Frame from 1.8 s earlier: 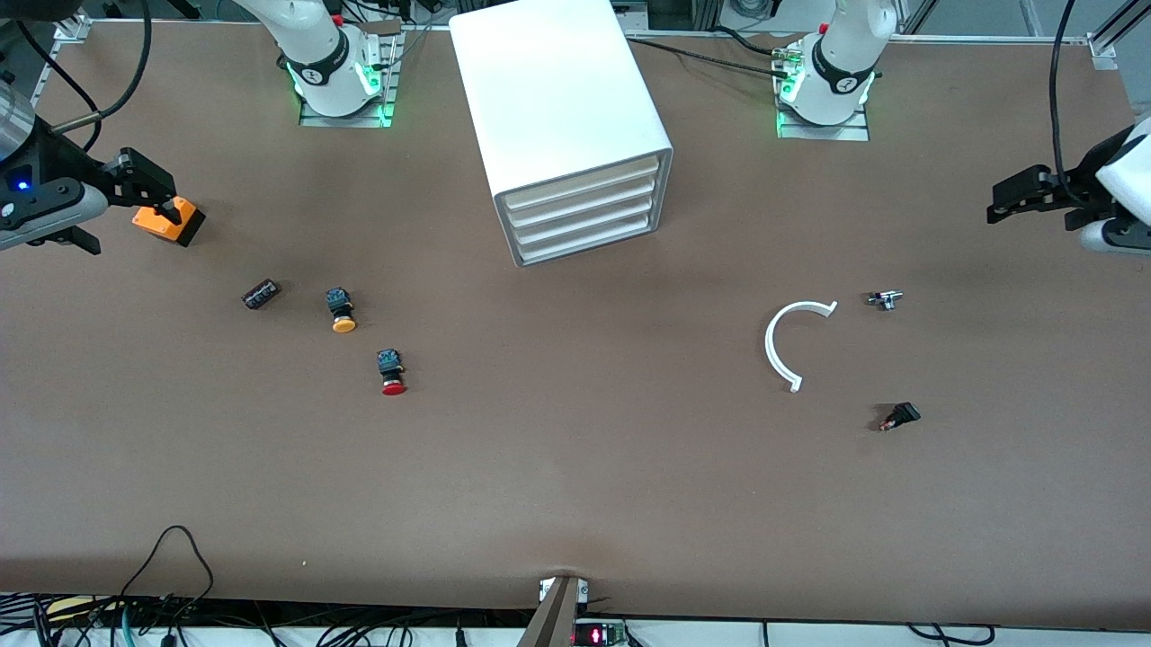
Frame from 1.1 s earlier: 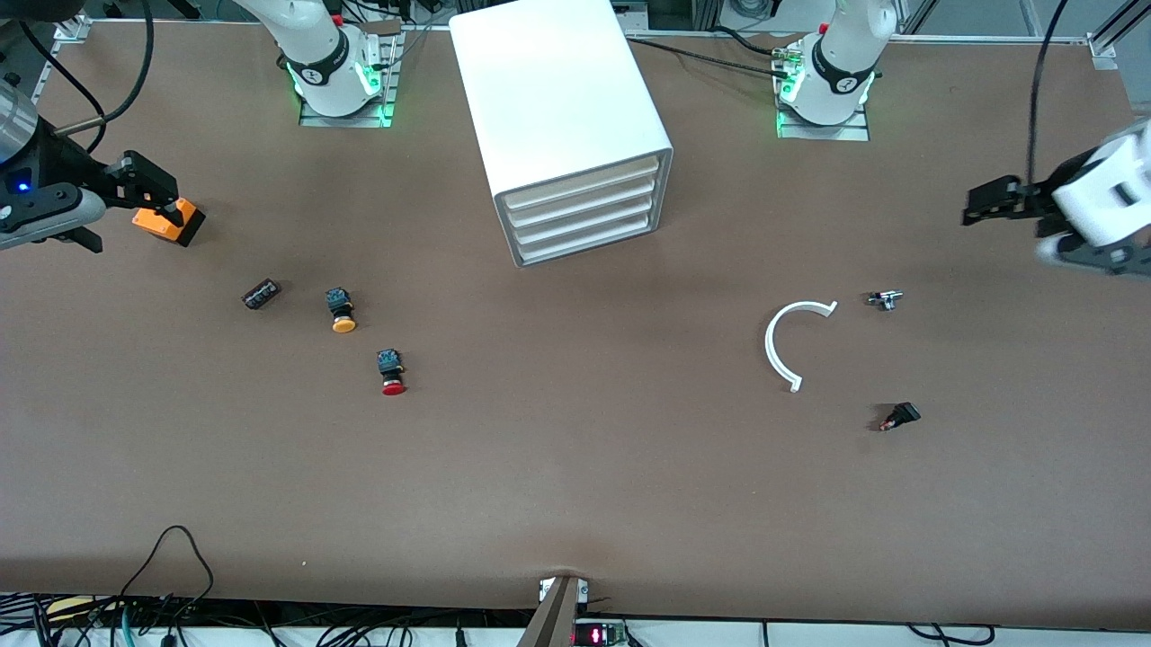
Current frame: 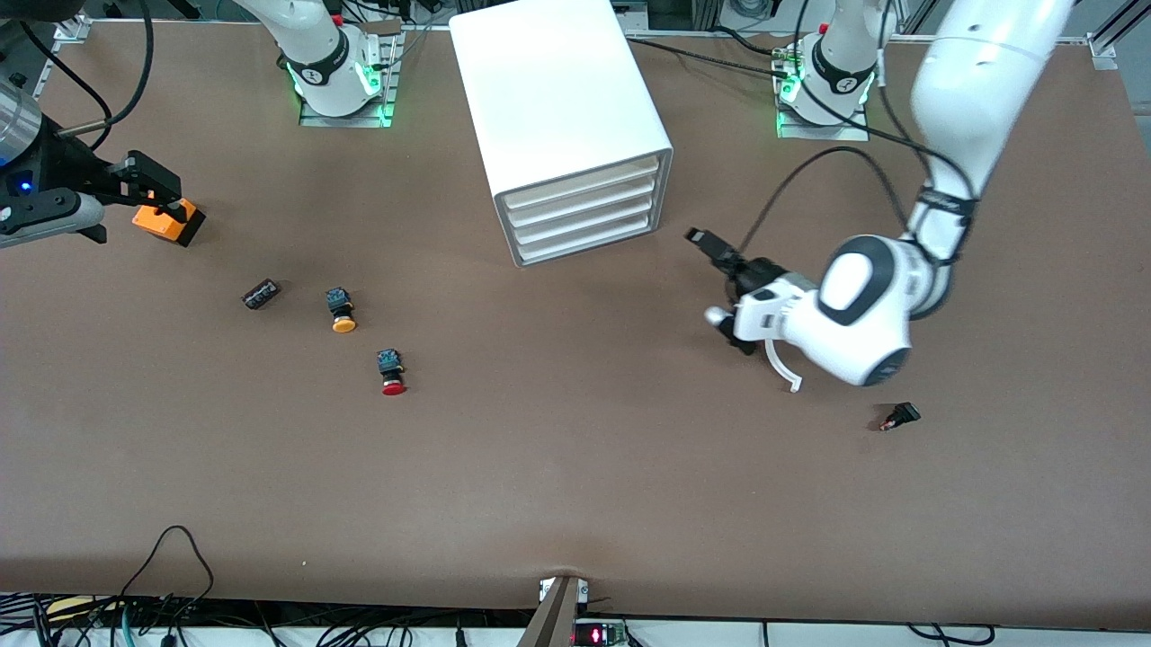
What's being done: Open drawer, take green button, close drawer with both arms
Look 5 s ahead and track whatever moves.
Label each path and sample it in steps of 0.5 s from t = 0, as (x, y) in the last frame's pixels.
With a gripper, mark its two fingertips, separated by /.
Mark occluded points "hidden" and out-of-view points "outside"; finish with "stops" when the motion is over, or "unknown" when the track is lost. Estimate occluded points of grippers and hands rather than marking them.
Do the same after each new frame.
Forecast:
green push button: hidden hidden hidden hidden hidden hidden (559, 235) (568, 260) stops
white drawer: (581, 216) (581, 216) (581, 216) (581, 216) (578, 217) (577, 223) (582, 236) (589, 254) stops
robot's left gripper: (686, 233)/(710, 258) (605, 229)/(618, 254) (605, 234)/(613, 257) (588, 219)/(595, 239) (581, 224)/(583, 229) (579, 237)/(580, 240) (591, 271)/(592, 274) (598, 297)/(600, 299) (629, 324)/(636, 333) (721, 339)/(745, 364) (800, 325)/(845, 353)
robot's right gripper: (107, 236)/(181, 218) (107, 236)/(181, 218) (107, 236)/(181, 218) (108, 237)/(181, 219) (107, 237)/(181, 219) (107, 237)/(181, 219) (120, 255)/(192, 237) (160, 262)/(229, 241) (230, 271)/(292, 244) (368, 264)/(423, 234) (493, 268)/(544, 247)

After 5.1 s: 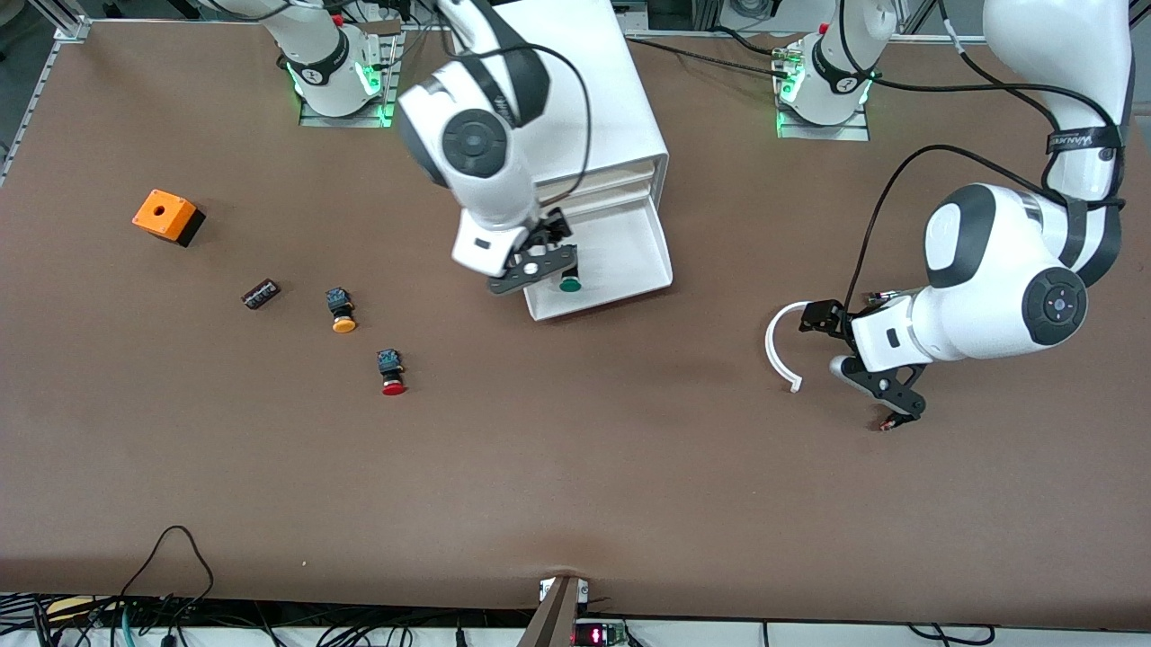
green push button: (570, 268) hidden hidden hidden hidden hidden hidden hidden (290, 397) (281, 391) (269, 382)
white drawer: (592, 261) (592, 261) (592, 261) (592, 261) (592, 261) (592, 261) (592, 261) (592, 261) (588, 248) (585, 237) (584, 226)
robot's left gripper: (803, 326)/(850, 353) (793, 333)/(847, 327) (755, 339)/(808, 320) (726, 349)/(776, 329) (719, 345)/(769, 327) (716, 345)/(766, 326) (690, 358)/(738, 341) (602, 341)/(645, 325) (583, 319)/(626, 304) (557, 280)/(601, 270) (554, 262)/(597, 252)
robot's right gripper: (502, 267)/(552, 247) (550, 271)/(599, 257) (551, 274)/(592, 263) (550, 271)/(582, 263) (556, 269)/(583, 263) (565, 272)/(582, 268) (521, 291)/(540, 287) (399, 336)/(418, 328) (295, 392)/(312, 381) (261, 384)/(276, 373) (234, 376)/(248, 365)

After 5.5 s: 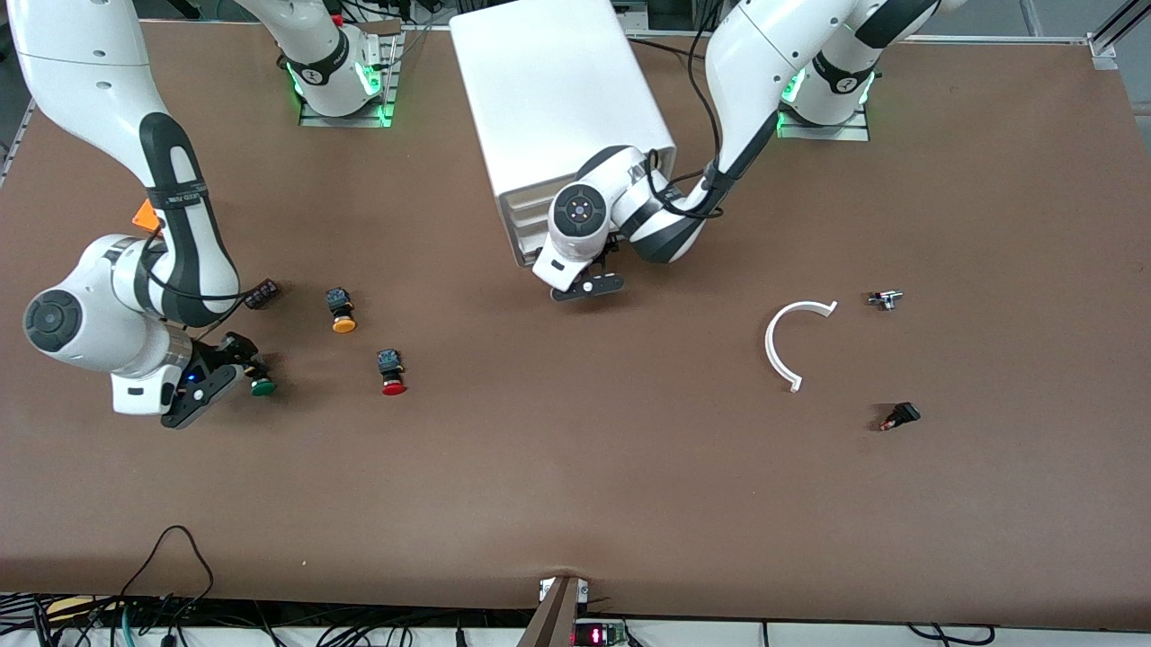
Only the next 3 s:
robot's left gripper: (554, 263)/(598, 254) (583, 292)/(628, 281) (647, 323)/(699, 311) (739, 319)/(799, 308) (854, 289)/(925, 287) (977, 273)/(1051, 282) (994, 251)/(1065, 257)
robot's right gripper: (214, 395)/(250, 365) (190, 405)/(239, 371) (164, 335)/(226, 308) (118, 269)/(189, 243) (104, 269)/(176, 244) (111, 251)/(181, 234) (101, 253)/(172, 234)

